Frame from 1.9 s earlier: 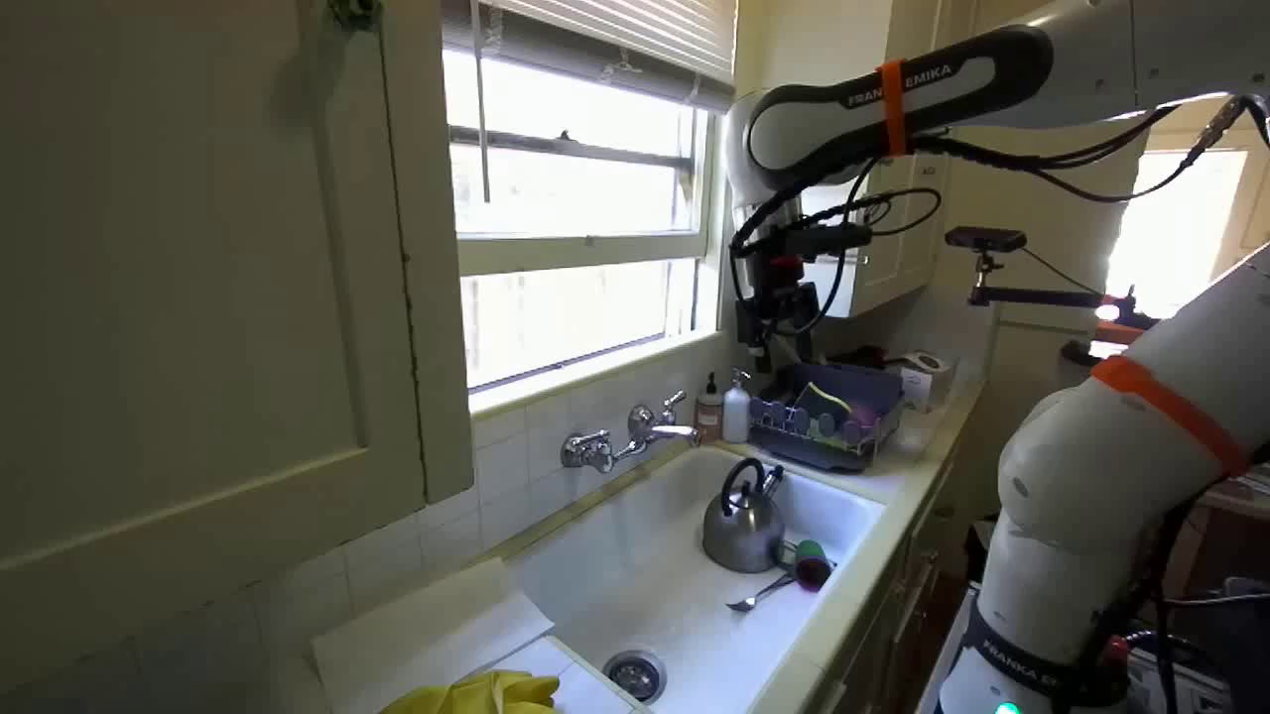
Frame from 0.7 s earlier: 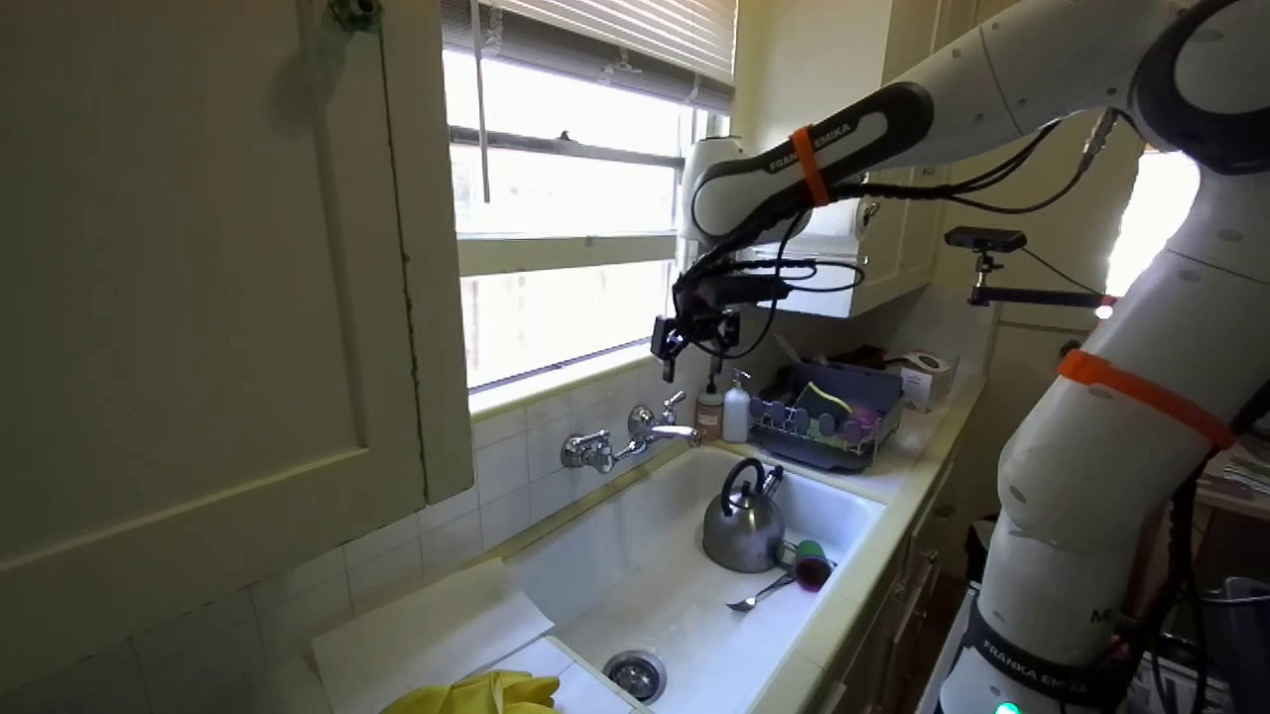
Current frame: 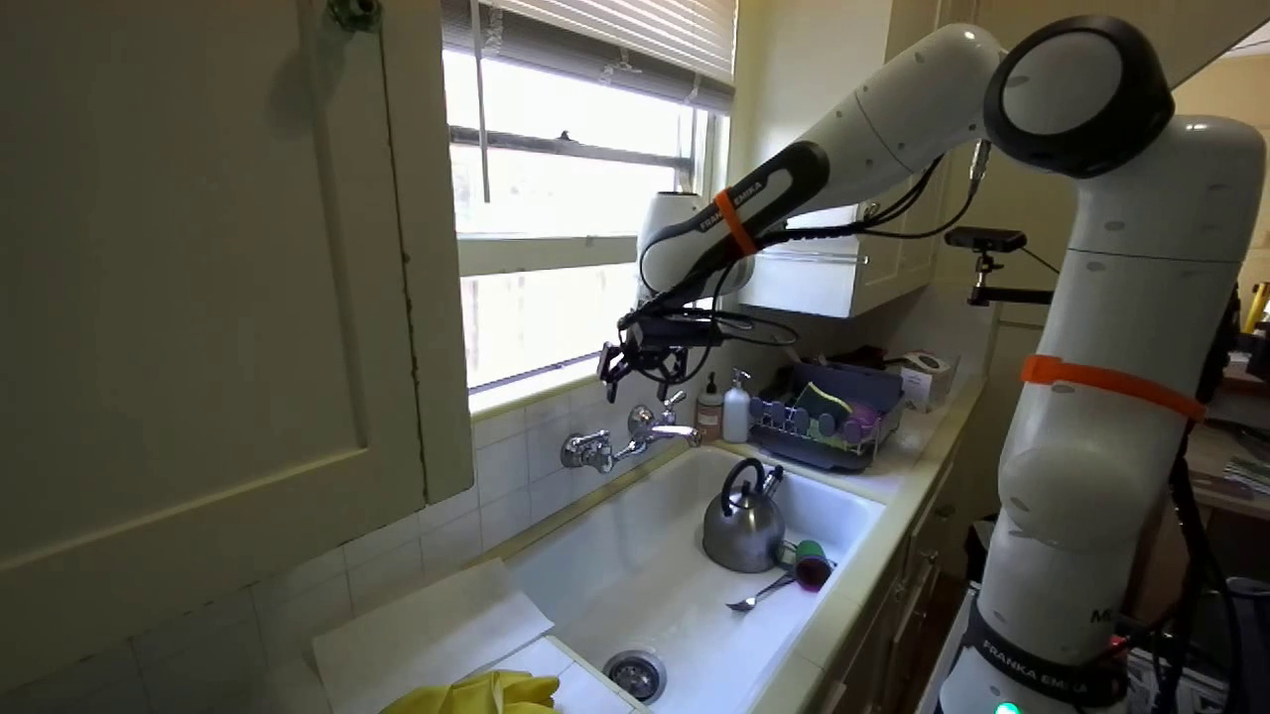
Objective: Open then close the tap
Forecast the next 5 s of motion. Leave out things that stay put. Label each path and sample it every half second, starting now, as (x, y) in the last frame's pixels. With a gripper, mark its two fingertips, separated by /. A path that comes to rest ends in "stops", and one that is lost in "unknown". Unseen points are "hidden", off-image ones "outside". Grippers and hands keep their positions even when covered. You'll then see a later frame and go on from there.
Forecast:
gripper: (660, 399)/(614, 400) (657, 401)/(611, 403) (653, 431)/(606, 426) (620, 443)/(576, 430) (608, 447)/(567, 432) (610, 449)/(567, 437) (620, 452)/(574, 447) (622, 448)/(576, 447) (627, 447)/(581, 450) (652, 444)/(610, 454) (659, 441)/(618, 453)

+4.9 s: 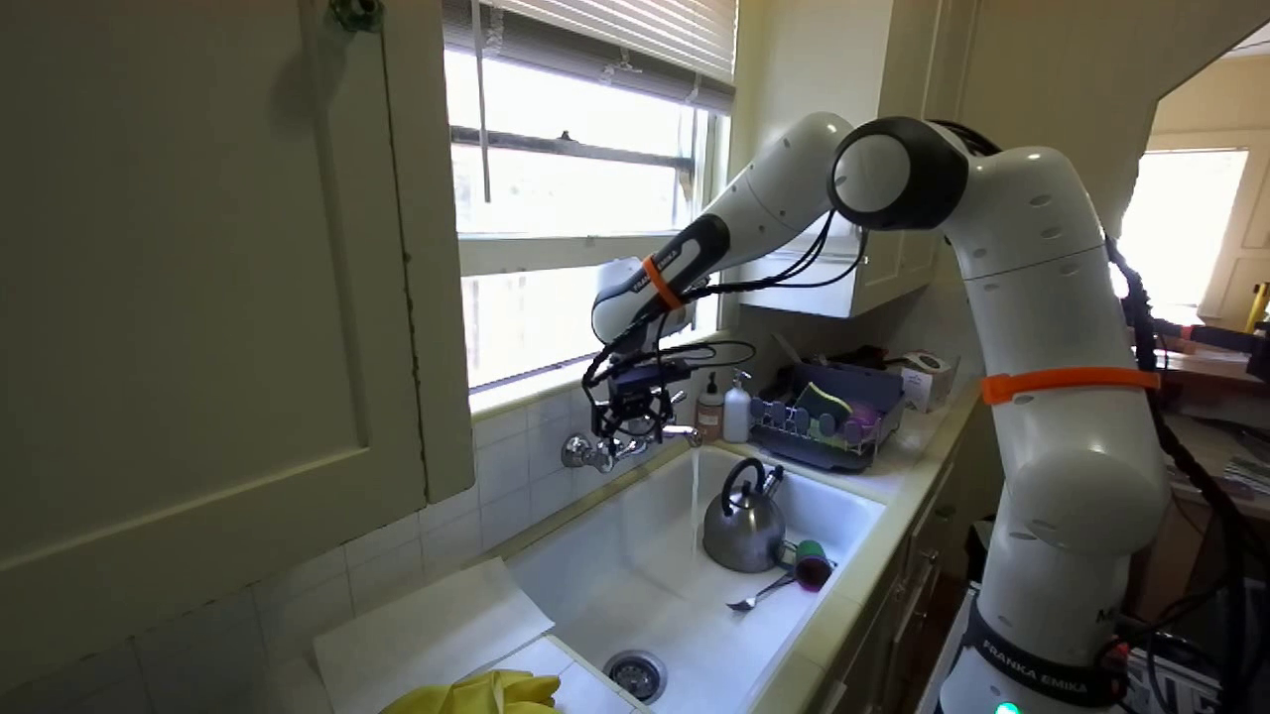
gripper: (658, 442)/(617, 454) (662, 440)/(621, 452) (663, 437)/(622, 449) (670, 405)/(629, 410) (689, 381)/(653, 387) (717, 375)/(684, 384) (729, 377)/(698, 388) (719, 384)/(687, 395) (681, 407)/(645, 416) (651, 428)/(614, 437) (636, 439)/(598, 448)

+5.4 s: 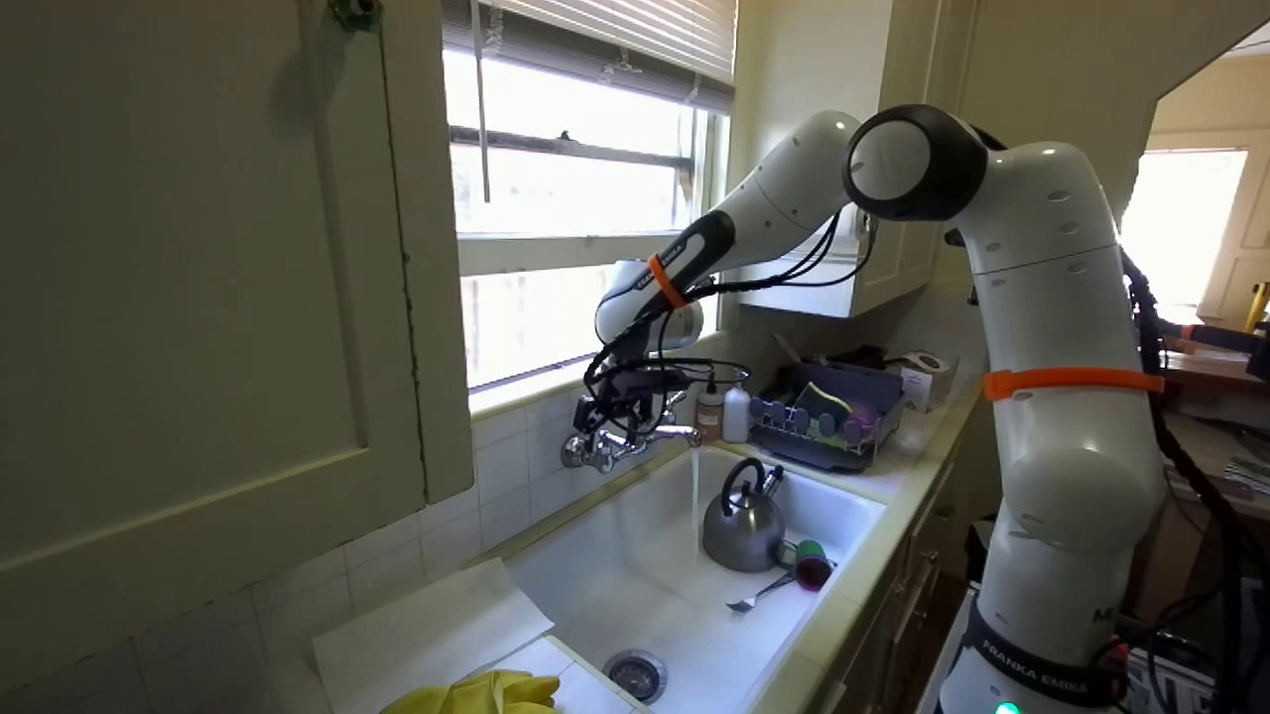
gripper: (630, 443)/(591, 451) (625, 446)/(583, 451) (617, 449)/(571, 449) (595, 456)/(548, 448) (584, 459)/(541, 444) (585, 458)/(542, 444) (586, 458)/(544, 443) (586, 459)/(545, 442) (589, 454)/(547, 438) stops

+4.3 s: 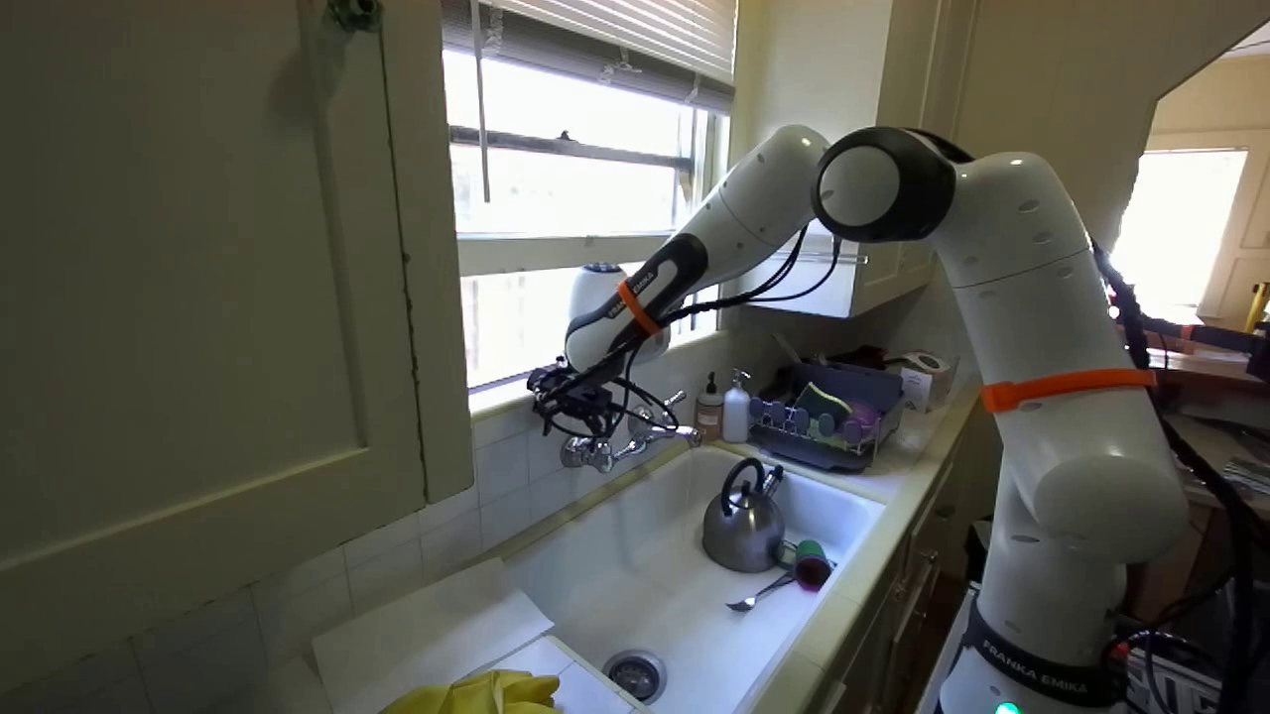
gripper: (591, 448)/(549, 434) (591, 448)/(550, 432) (590, 449)/(550, 430) (588, 450)/(549, 431) (585, 452)/(548, 429) (585, 452)/(548, 428) (585, 451)/(548, 428) (588, 447)/(548, 427) (608, 417)/(561, 407) (640, 398)/(594, 397) (672, 382)/(632, 389)

